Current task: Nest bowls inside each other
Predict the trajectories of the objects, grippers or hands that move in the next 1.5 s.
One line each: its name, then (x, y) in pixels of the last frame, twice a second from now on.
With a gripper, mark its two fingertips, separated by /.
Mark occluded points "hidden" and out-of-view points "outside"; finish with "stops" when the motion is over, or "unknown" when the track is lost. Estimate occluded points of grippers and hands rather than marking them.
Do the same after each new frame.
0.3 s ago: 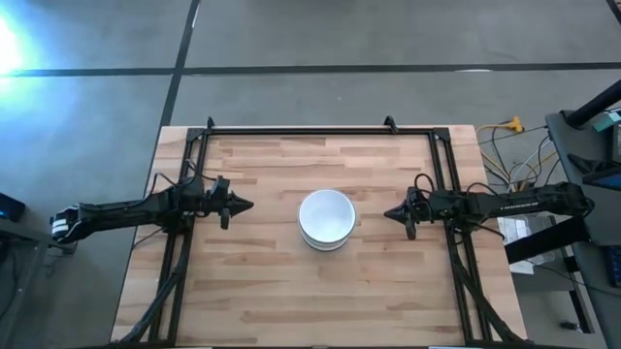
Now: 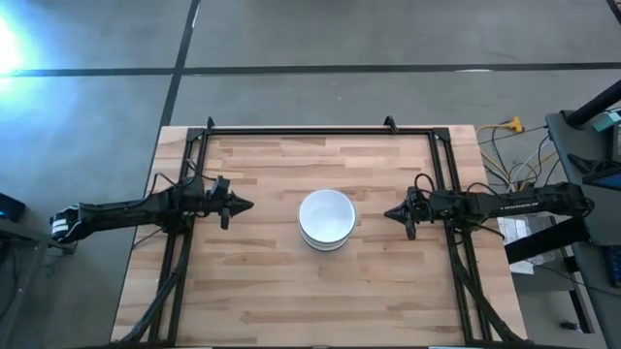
robot's right gripper: (384, 214)/(384, 214) (393, 202)/(393, 202) stops

